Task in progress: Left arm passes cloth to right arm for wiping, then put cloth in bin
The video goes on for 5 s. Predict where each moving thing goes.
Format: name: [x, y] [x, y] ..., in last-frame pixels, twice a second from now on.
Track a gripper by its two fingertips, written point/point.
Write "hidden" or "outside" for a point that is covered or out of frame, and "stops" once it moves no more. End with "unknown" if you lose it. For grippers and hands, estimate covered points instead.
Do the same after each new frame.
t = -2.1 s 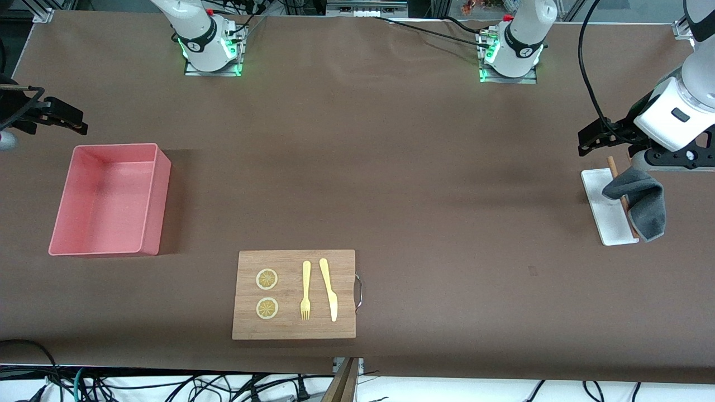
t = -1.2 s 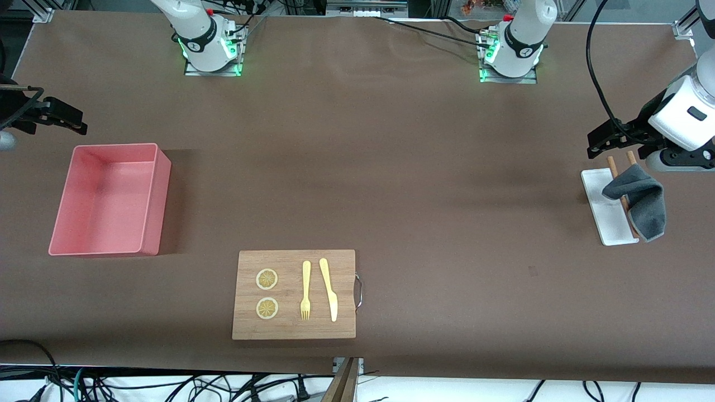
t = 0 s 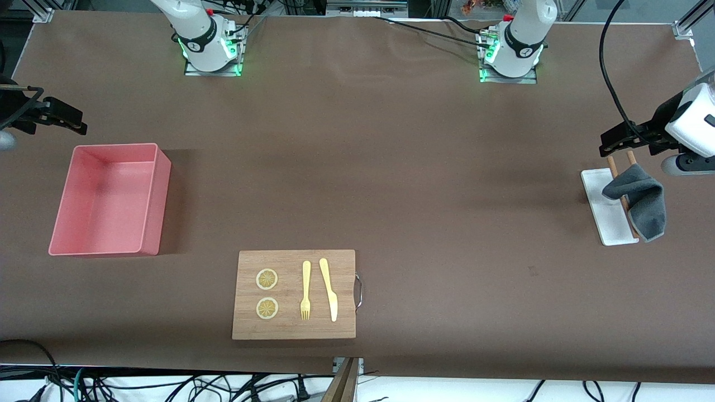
grey cloth with pink underside: [641, 201] [641, 201] [641, 201] [641, 201] [641, 200] [643, 198] [604, 195] [513, 193] [414, 188] [337, 190] [298, 188]
robot's left gripper: [602, 152]/[648, 150] [618, 162]/[659, 158] [645, 178]/[679, 174] [654, 187]/[685, 184] [650, 191]/[667, 191] [656, 193]/[657, 193] [652, 177]/[653, 177] [547, 177]/[548, 177] [423, 172]/[424, 172] [327, 169]/[328, 169] [281, 167]/[282, 167]
robot's right gripper: [36, 130]/[83, 131] [36, 130]/[83, 131] [36, 130]/[83, 131] [36, 130]/[83, 131] [36, 130]/[83, 131] [37, 130]/[84, 131] [40, 130]/[86, 131] [76, 146]/[119, 143] [110, 160]/[151, 157] [179, 175]/[213, 184] [216, 196]/[245, 211]

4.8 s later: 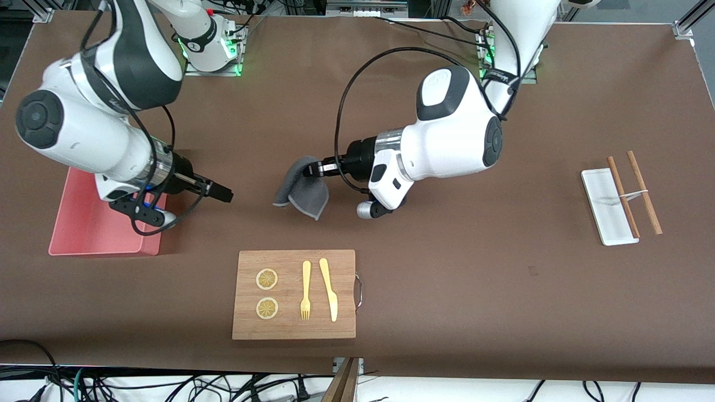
grey cloth with pink underside: [303, 188] [293, 188] [283, 188] [276, 188] [276, 187] [276, 186] [277, 186] [281, 188] stops
robot's left gripper: [303, 169]/[304, 169] [273, 167]/[273, 167] [273, 169]/[274, 169] [273, 169]/[274, 169] [272, 168]/[272, 168] [272, 169]/[273, 169] [273, 169]/[273, 169] [273, 172]/[277, 171] stops
robot's right gripper: [198, 187]/[229, 199] [228, 197]/[254, 214] [231, 197]/[256, 215] [228, 205]/[251, 224] [237, 206]/[261, 225] [241, 189]/[267, 207] [232, 175]/[260, 193] [227, 166]/[256, 184] [227, 160]/[256, 178] [230, 163]/[258, 181] [236, 165]/[259, 187]

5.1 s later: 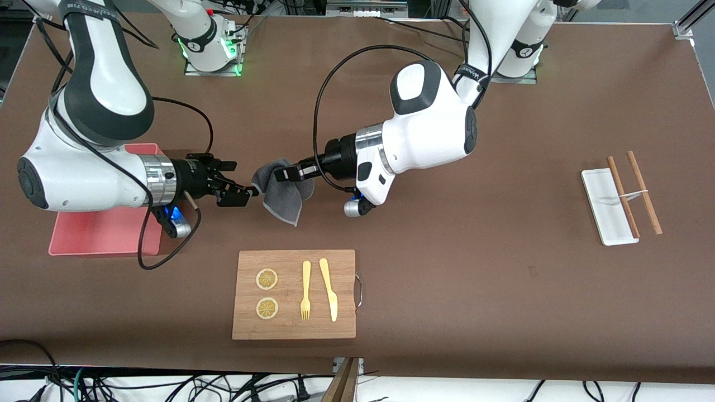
grey cloth with pink underside: [284, 191] [285, 191] [288, 193] [288, 193] [288, 193] [292, 188] [298, 183] [325, 192] [349, 188] [344, 188] [295, 198]
robot's left gripper: [276, 174]/[278, 173] [276, 174]/[278, 173] [277, 177]/[280, 176] [278, 176]/[279, 176] [279, 177]/[279, 177] [273, 179]/[287, 173] [353, 202]/[371, 184] [480, 206]/[492, 190] [537, 124]/[572, 116] [554, 112]/[598, 102] [553, 134]/[594, 125]
robot's right gripper: [236, 167]/[258, 190] [244, 173]/[263, 198] [256, 168]/[275, 191] [268, 168]/[278, 180] [274, 172]/[274, 172] [277, 169]/[278, 170] [285, 166]/[285, 167] [302, 163]/[303, 163] [343, 165]/[343, 165] [321, 173]/[322, 174] [254, 184]/[254, 184]

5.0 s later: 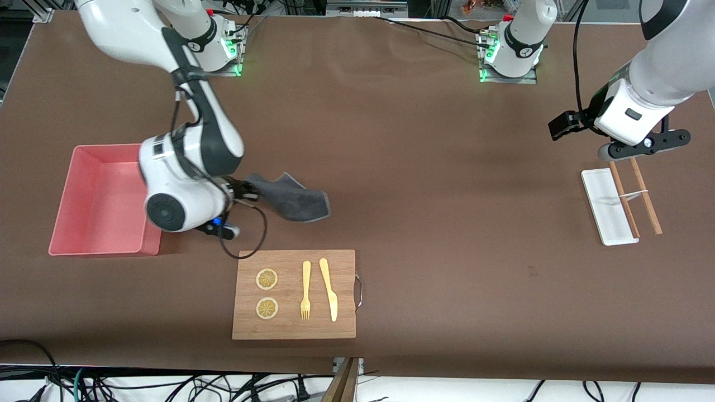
grey cloth with pink underside: [290, 199] [259, 202] [227, 206] [257, 209] [306, 203] [342, 194] [336, 192] [287, 195] [236, 192] [190, 182] [130, 160]
robot's left gripper: [554, 135]/[596, 127] [591, 144]/[639, 139] [585, 141]/[633, 137] [579, 131]/[626, 128] [580, 132]/[626, 129] [575, 136]/[621, 133] [577, 145]/[622, 143] stops
robot's right gripper: [247, 184]/[247, 184] [177, 186]/[178, 186] [174, 189]/[174, 189] [248, 187]/[249, 187] [314, 181]/[314, 181] [348, 174]/[349, 174] [303, 179]/[304, 179] [231, 185]/[232, 185] [181, 187]/[181, 187] [140, 166]/[141, 165] [50, 124]/[51, 124]

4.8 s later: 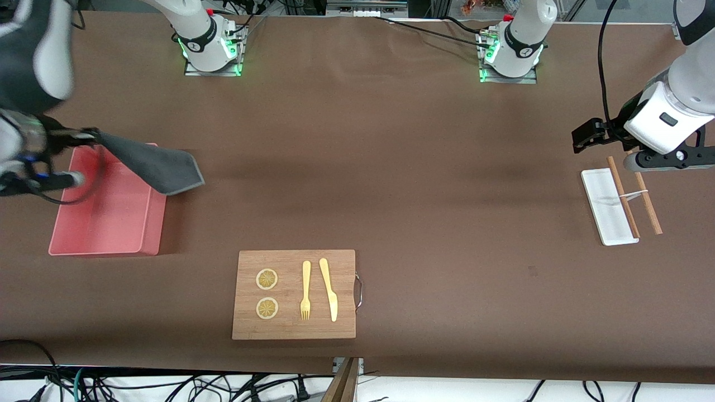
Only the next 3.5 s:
grey cloth with pink underside: [158, 165] [78, 149] [112, 175] [123, 189] [130, 198] stops
robot's right gripper: [89, 139]/[89, 139] [29, 124]/[29, 124] [55, 160]/[56, 160] [82, 185]/[84, 184] [59, 178]/[85, 174] [33, 135]/[76, 122] [57, 119]/[103, 110] [44, 121]/[93, 113]

